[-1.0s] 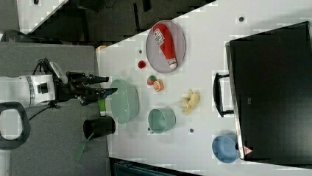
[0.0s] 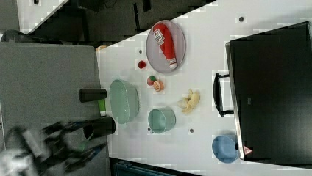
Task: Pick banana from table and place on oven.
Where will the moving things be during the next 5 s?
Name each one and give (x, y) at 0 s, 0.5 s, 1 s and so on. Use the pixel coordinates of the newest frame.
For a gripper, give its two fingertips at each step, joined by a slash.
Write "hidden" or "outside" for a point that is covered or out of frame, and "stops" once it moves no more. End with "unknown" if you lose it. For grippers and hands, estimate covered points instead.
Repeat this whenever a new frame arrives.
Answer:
yellow plush peeled banana: (190, 101) (190, 101) (190, 101) (190, 101) (190, 102) (179, 104) (162, 106) (145, 108) (170, 103) (206, 96) (241, 90)
black robot gripper: (90, 123)/(106, 144) (129, 107)/(143, 125) (168, 92)/(180, 107) (180, 94)/(191, 106) (186, 98)/(195, 105) (176, 101)/(185, 107) (158, 103)/(169, 111) (141, 106)/(153, 114) (167, 102)/(179, 111) (205, 97)/(216, 106) (242, 91)/(253, 101)

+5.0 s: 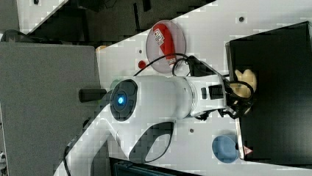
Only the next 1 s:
yellow plush peeled banana: (244, 89) (250, 89) (255, 90)
black robot gripper: (245, 91)/(255, 101) (194, 98)/(210, 112) (143, 105)/(164, 124)

